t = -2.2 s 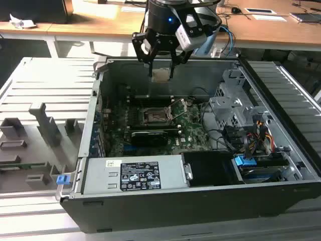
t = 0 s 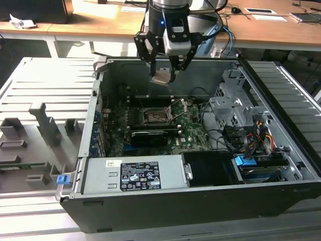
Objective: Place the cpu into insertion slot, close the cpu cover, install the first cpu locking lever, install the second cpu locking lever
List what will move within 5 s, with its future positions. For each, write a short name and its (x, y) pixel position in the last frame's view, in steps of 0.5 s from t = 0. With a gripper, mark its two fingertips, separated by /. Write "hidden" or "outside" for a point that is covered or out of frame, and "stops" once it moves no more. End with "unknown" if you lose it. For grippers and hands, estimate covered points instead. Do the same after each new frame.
square silver CPU: (161, 78) (161, 78) (161, 81) (161, 83) (161, 84) (161, 86) (161, 88) (161, 89) stops
gripper: (171, 82)/(154, 77) (171, 82)/(154, 78) (170, 85)/(154, 80) (170, 87)/(155, 81) (171, 88)/(156, 82) (170, 90)/(156, 83) (170, 93)/(157, 85) (170, 95)/(159, 86) stops

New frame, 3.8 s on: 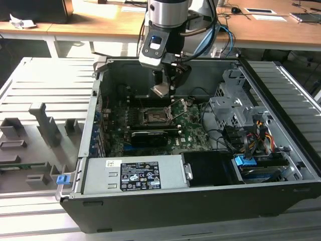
square silver CPU: (161, 89) (162, 90) (162, 90) (162, 90) (162, 91) (162, 95) (162, 98) (162, 100) (161, 102) (160, 105) (160, 107)
gripper: (170, 95)/(159, 86) (170, 96)/(159, 87) (170, 97)/(160, 87) (169, 98)/(161, 87) (169, 98)/(162, 88) (167, 103)/(162, 93) (166, 106)/(163, 95) (166, 108)/(164, 97) (165, 109)/(164, 98) (163, 114)/(163, 103) (163, 116)/(162, 104)

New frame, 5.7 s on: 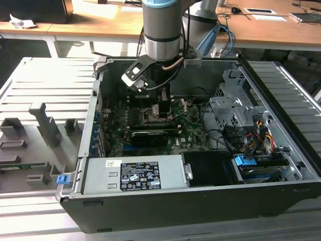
gripper: (163, 118)/(161, 107) (162, 118)/(161, 107) (162, 117)/(160, 106) (161, 117)/(159, 106) (160, 117)/(158, 107) (159, 117)/(158, 107) (159, 118)/(158, 107) (159, 118)/(158, 107) (158, 119)/(157, 108) (157, 122)/(156, 111) (157, 122)/(156, 112)

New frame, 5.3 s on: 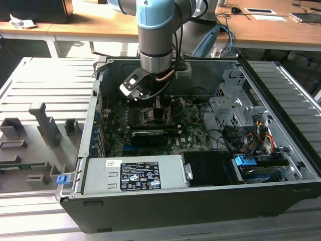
gripper: (157, 123)/(156, 112) (157, 123)/(156, 112) (157, 123)/(156, 111) (158, 123)/(156, 111) (157, 121)/(156, 109) (157, 118)/(156, 112) (157, 115)/(157, 115) (157, 114)/(157, 114) stops

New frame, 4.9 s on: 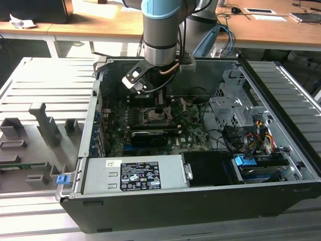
gripper: (159, 113)/(159, 113) (160, 112)/(160, 112) (161, 104)/(161, 104) (163, 103)/(163, 103) (167, 103)/(167, 102) (167, 100)/(167, 100) (170, 100)/(170, 100) (172, 100)/(172, 99) (172, 99)/(172, 99) (175, 99)/(175, 99) (179, 101)/(178, 100)

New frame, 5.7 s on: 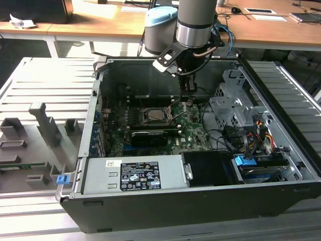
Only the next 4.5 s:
metal CPU cover frame: (177, 109) (177, 109) (177, 109) (176, 109) (176, 109) (173, 108) (165, 111) (157, 115) stops
gripper: (183, 102)/(183, 102) (186, 103)/(186, 102) (191, 104)/(191, 104) (191, 105)/(191, 104) (189, 104)/(189, 104) (187, 103)/(187, 103) (174, 103)/(174, 103) (167, 103)/(167, 103) (164, 105)/(164, 105) (162, 107)/(162, 107)

